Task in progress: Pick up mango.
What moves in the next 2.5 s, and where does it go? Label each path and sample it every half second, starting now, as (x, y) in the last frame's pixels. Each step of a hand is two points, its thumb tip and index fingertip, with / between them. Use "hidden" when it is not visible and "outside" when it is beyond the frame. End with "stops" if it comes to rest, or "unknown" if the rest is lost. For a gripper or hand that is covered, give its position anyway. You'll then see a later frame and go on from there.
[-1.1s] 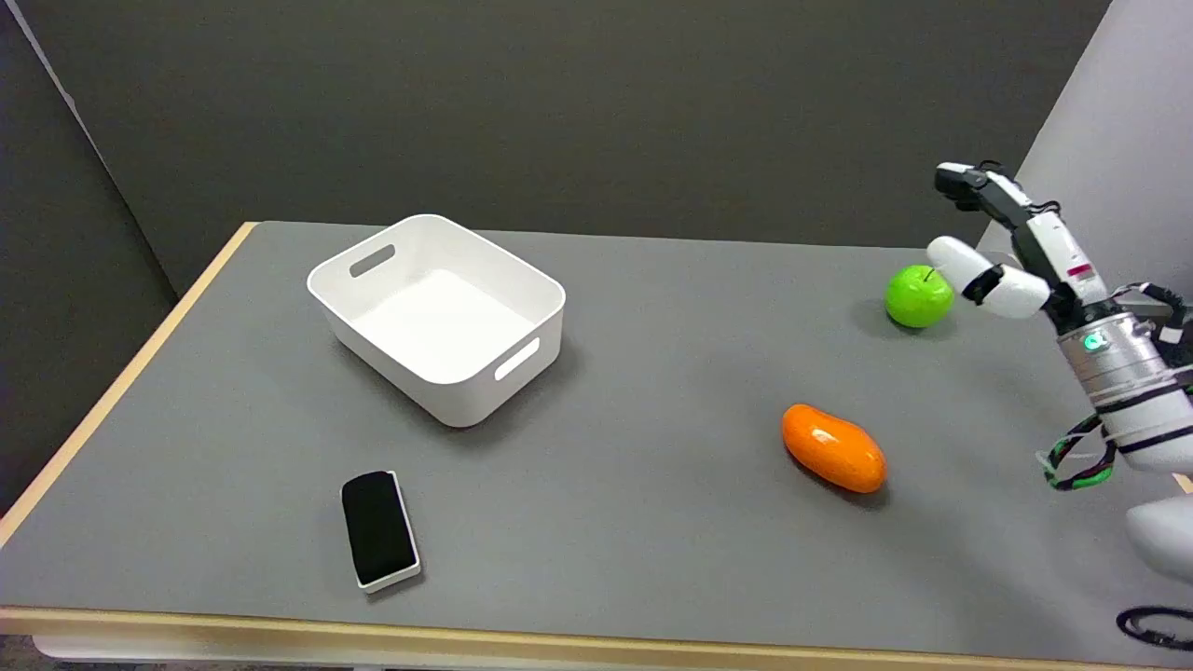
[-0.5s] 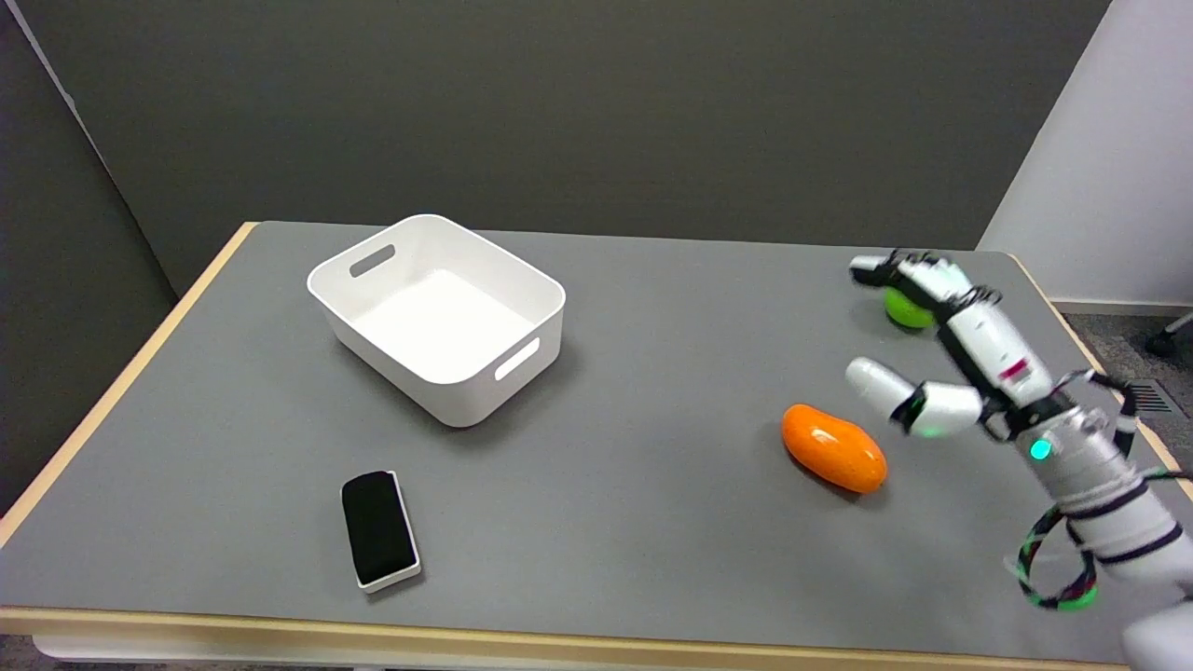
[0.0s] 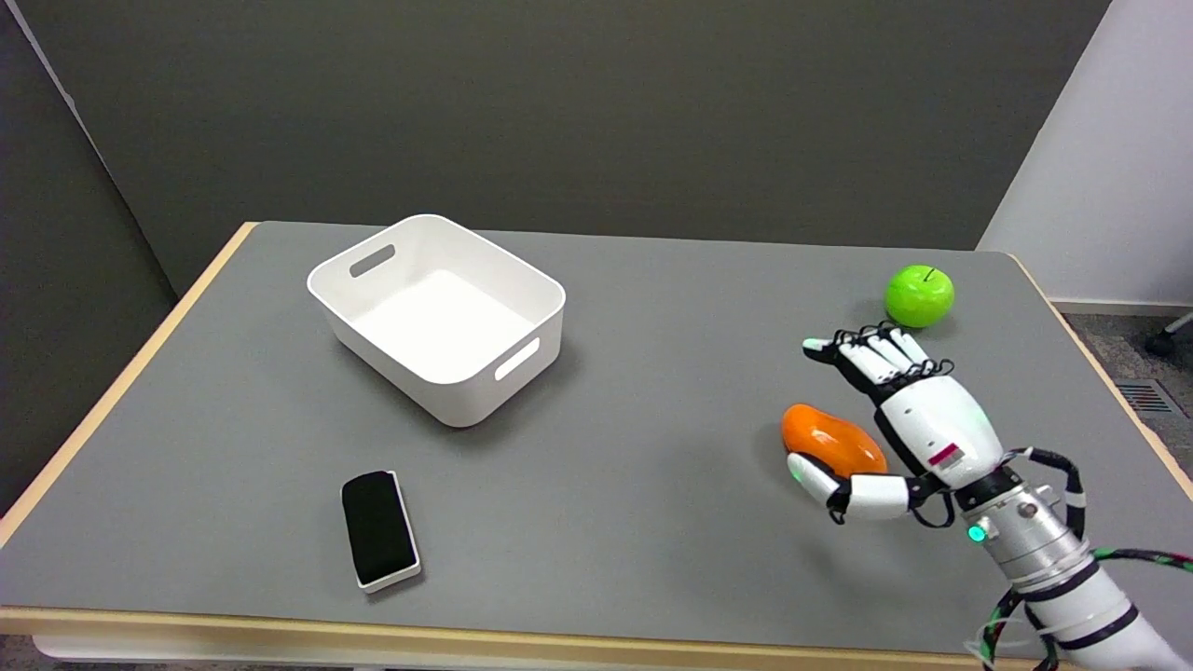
orange mango: (833, 449) (833, 449) (833, 449) (836, 448) (829, 440) (807, 369)
white five-fingered robot hand: (790, 458)/(805, 347) (785, 453)/(815, 354) (788, 460)/(826, 375) (795, 460)/(823, 391) (783, 457)/(818, 395) (760, 391)/(798, 324)

